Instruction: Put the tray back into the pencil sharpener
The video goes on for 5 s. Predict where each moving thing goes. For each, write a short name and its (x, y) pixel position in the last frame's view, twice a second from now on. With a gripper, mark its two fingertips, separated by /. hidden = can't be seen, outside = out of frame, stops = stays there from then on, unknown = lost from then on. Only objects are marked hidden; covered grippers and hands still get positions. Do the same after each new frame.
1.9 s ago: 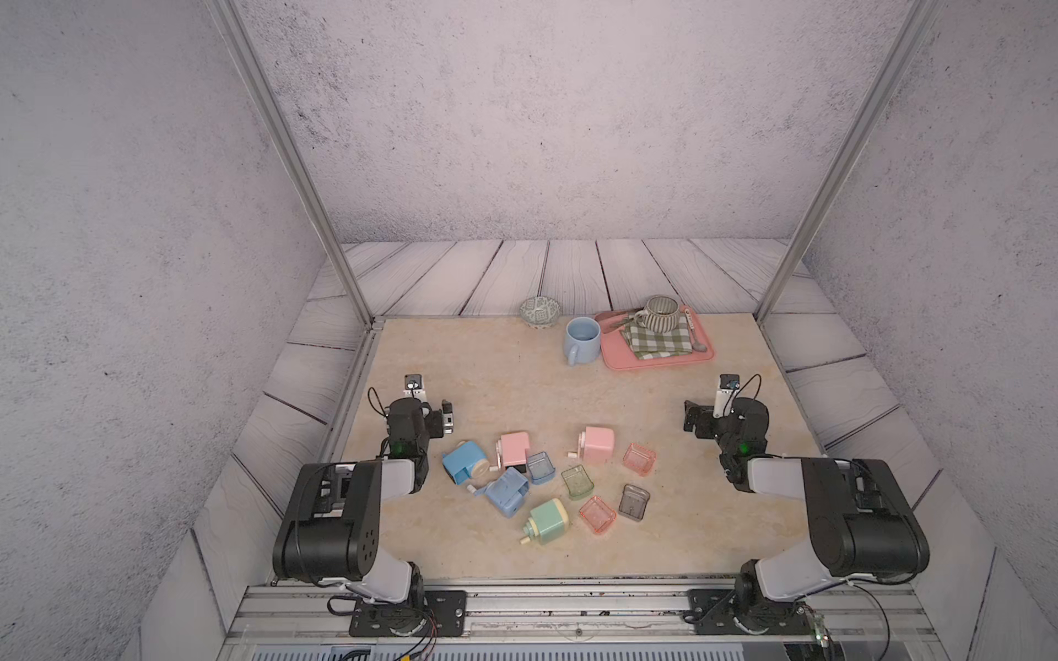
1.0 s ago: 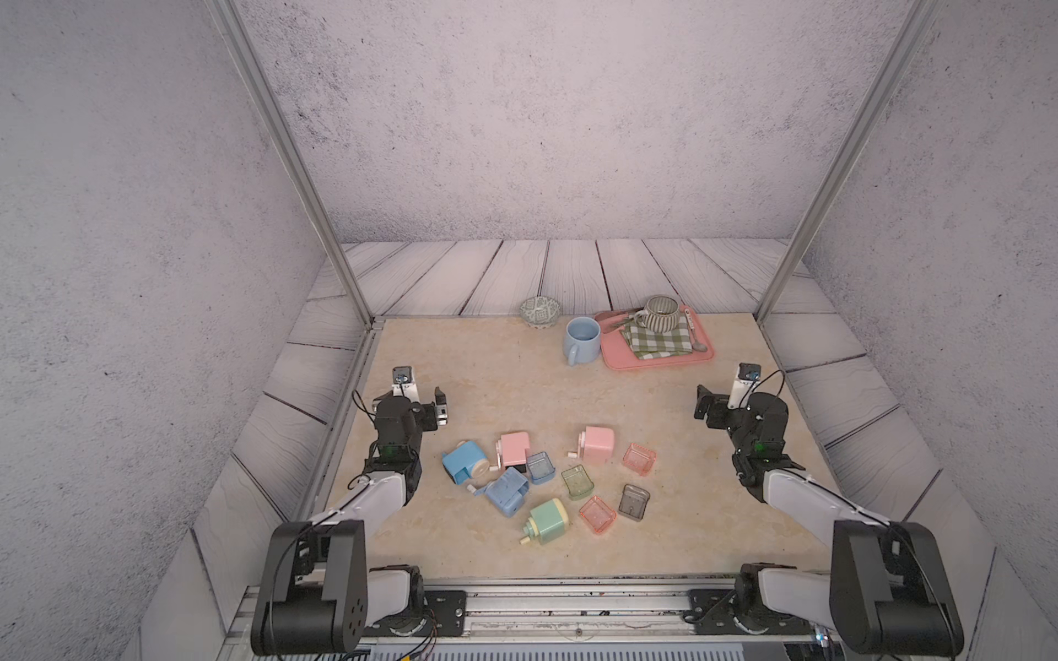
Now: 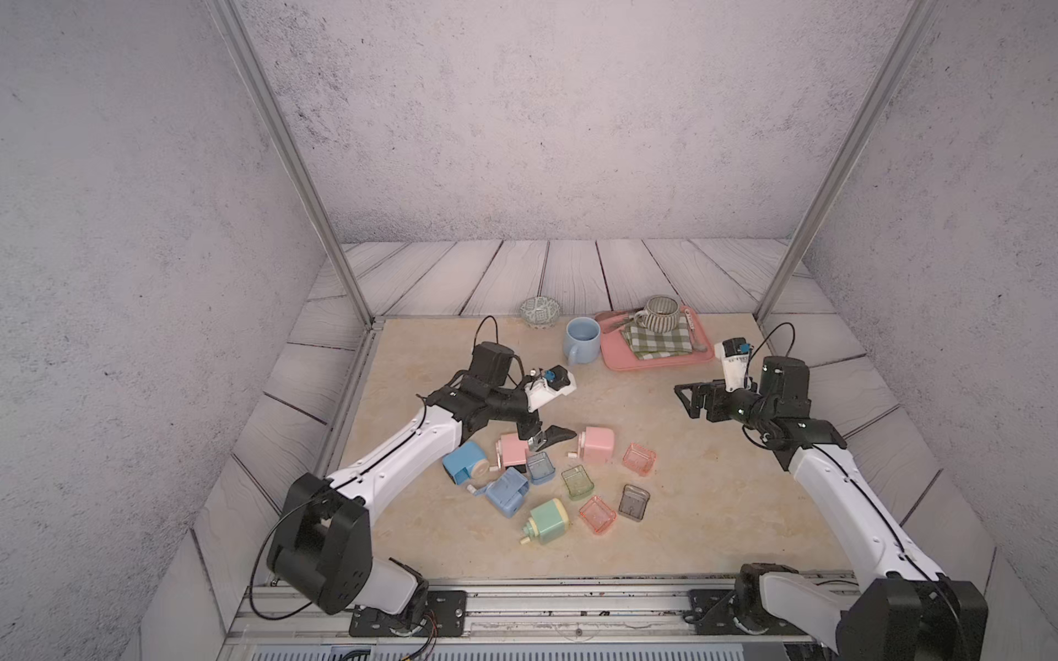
pink pencil sharpener: (597, 443) (597, 443) (597, 443) (597, 442) (596, 439) (589, 429) (585, 423) (585, 424) (584, 427) stops
robot's left gripper: (564, 391)/(574, 434) (604, 416)/(602, 455) (598, 425)/(597, 458) (599, 434)/(598, 461) (599, 435)/(598, 456) (597, 408)/(597, 433) (589, 412)/(590, 437) (586, 414)/(586, 439) (586, 416)/(586, 442) stops
robot's right gripper: (677, 388)/(713, 384) (686, 383)/(723, 384) (689, 381)/(727, 387) (693, 382)/(731, 390) (696, 389)/(735, 399) (659, 431)/(686, 452) (656, 454)/(673, 470) (651, 459)/(660, 467) (647, 465)/(653, 469) stops

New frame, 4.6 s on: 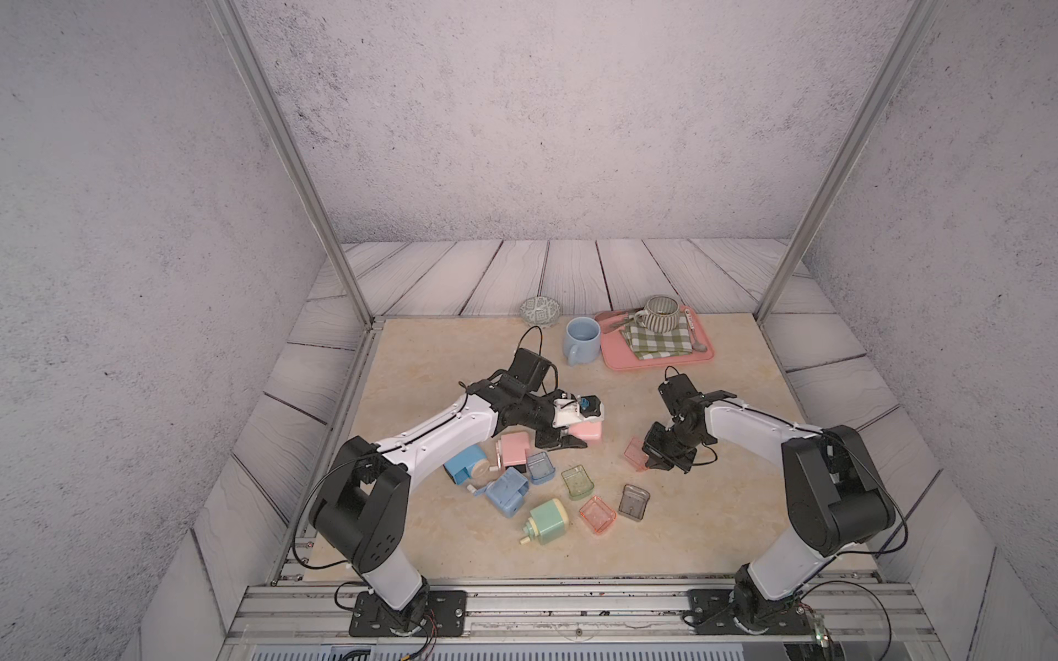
pink pencil sharpener: (584, 430) (588, 435) (593, 440) (595, 441) (597, 441) (598, 442) (599, 443) (600, 446) (596, 450) (600, 443) (599, 435)
clear pink tray: (638, 454) (634, 451) (631, 447) (628, 446) (625, 446) (623, 447) (618, 448) (610, 449) (604, 453) (609, 446) (608, 440)
robot's right gripper: (647, 465)/(649, 466) (651, 461)/(652, 462) (641, 455)/(642, 455) (634, 454)/(635, 454) (635, 453)/(636, 453) (634, 451)/(635, 451) (629, 451)/(630, 451) (616, 449)/(624, 451) (638, 441)/(642, 442) (622, 446)/(624, 447) (618, 435)/(624, 439)

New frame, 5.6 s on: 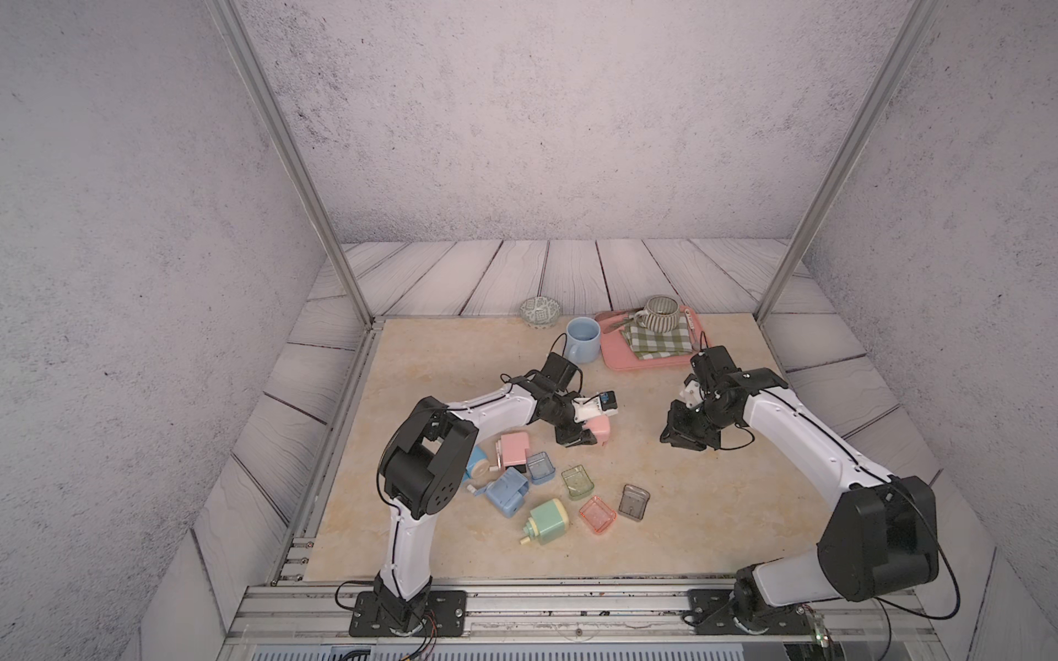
robot's left gripper: (592, 419)/(595, 441) (590, 424)/(594, 449) (592, 402)/(598, 441) (560, 451)/(573, 494) (545, 485)/(562, 527) (547, 505)/(561, 543) (544, 510)/(556, 539) (543, 510)/(555, 542) (545, 509)/(555, 536) (560, 498)/(568, 527) (557, 506)/(564, 537)
robot's right gripper: (662, 439)/(671, 443) (662, 439)/(673, 443) (663, 440)/(674, 445) (661, 434)/(676, 440) (660, 436)/(674, 441) (660, 443)/(675, 449) (661, 447)/(676, 453) (661, 446)/(676, 452) (661, 447)/(676, 453) (657, 472)/(674, 477) (639, 475)/(656, 473)

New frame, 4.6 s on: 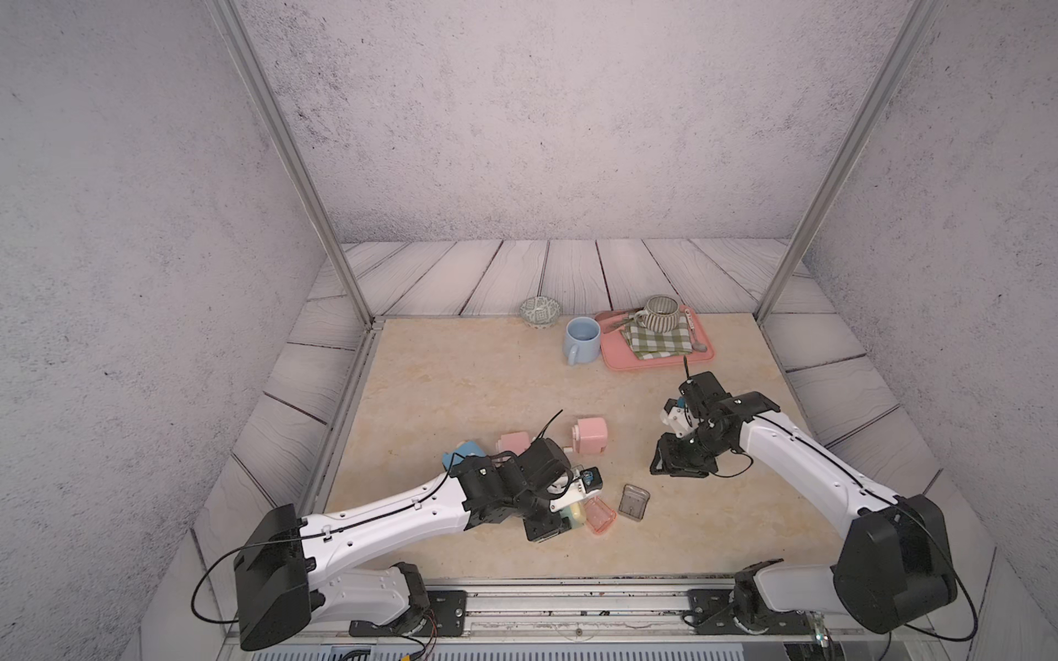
green and yellow pencil sharpener: (564, 514) (548, 505) (533, 496) (522, 485) (517, 484) (516, 484) (520, 480) (525, 478) (532, 478) (526, 476) (522, 475)
robot's left gripper: (560, 498)/(568, 527) (558, 507)/(564, 538) (535, 486)/(546, 514) (516, 467)/(532, 493) (508, 467)/(524, 493) (505, 466)/(522, 491) (509, 461)/(525, 487) (517, 460)/(532, 486) (526, 463)/(539, 490) (518, 462)/(532, 487) (514, 459)/(530, 484)
robot's right gripper: (652, 471)/(669, 474) (637, 473)/(654, 471) (625, 476)/(643, 478) (627, 479)/(644, 487) (630, 480)/(647, 472) (631, 485)/(644, 475) (631, 489)/(644, 480) (634, 493)/(646, 487) (640, 490)/(647, 487) (654, 483)/(666, 480) (606, 460)/(622, 454)

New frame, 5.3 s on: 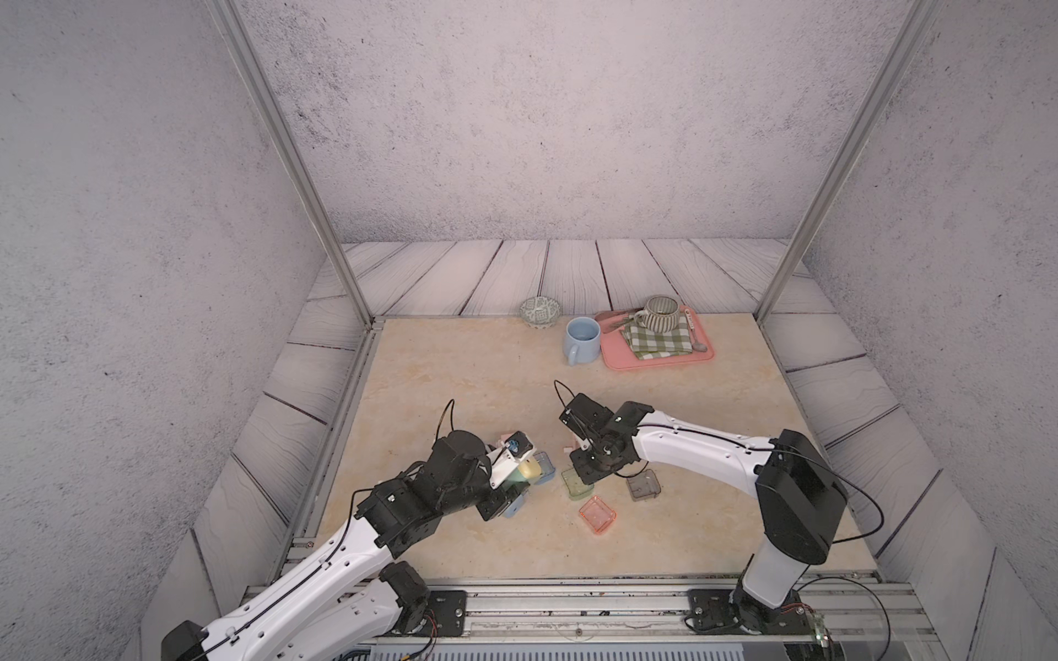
green and yellow pencil sharpener: (519, 474) (516, 474) (514, 474) (512, 478) (514, 483) (517, 483) (519, 483) (520, 484) (521, 484) (541, 479) (567, 470)
clear green tray: (577, 481) (577, 481) (574, 479) (582, 474) (585, 473) (585, 473) (586, 473) (586, 473) (587, 473) (600, 469) (608, 468)
robot's left gripper: (510, 460)/(526, 484) (507, 459)/(524, 484) (504, 458)/(521, 482) (503, 461)/(519, 486) (504, 466)/(519, 492) (508, 467)/(523, 492) (509, 467)/(523, 492) (510, 468)/(524, 493) (511, 468)/(524, 494) (536, 460)/(546, 488) (569, 450)/(572, 480)
robot's right gripper: (583, 472)/(596, 465) (582, 477)/(590, 473) (583, 472)/(584, 471) (586, 465)/(588, 463) (582, 453)/(589, 441) (605, 462)/(620, 465) (592, 474)/(605, 480) (596, 473)/(602, 476) (599, 478)/(600, 478) (613, 469)/(614, 470) (622, 464)/(623, 464)

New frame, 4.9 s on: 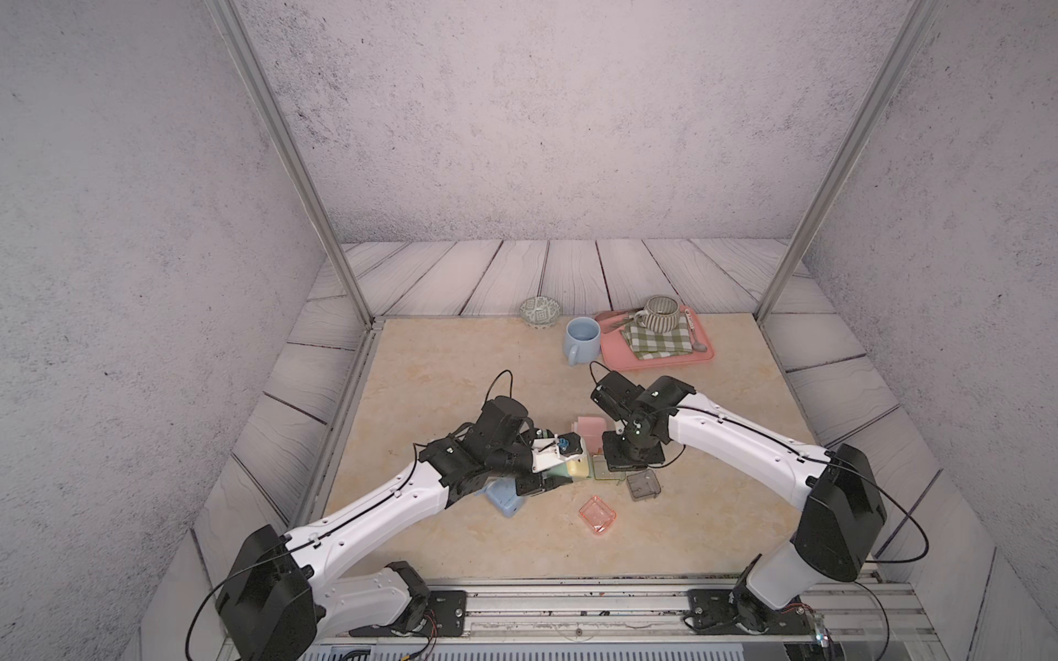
robot's right gripper: (621, 466)/(623, 466) (627, 465)/(628, 465) (614, 470)/(615, 470) (615, 470)/(616, 470) (609, 467)/(614, 466) (603, 467)/(608, 468) (605, 474)/(608, 474) (603, 478)/(607, 479) (596, 476)/(602, 477) (595, 459)/(606, 463) (611, 453)/(627, 459)

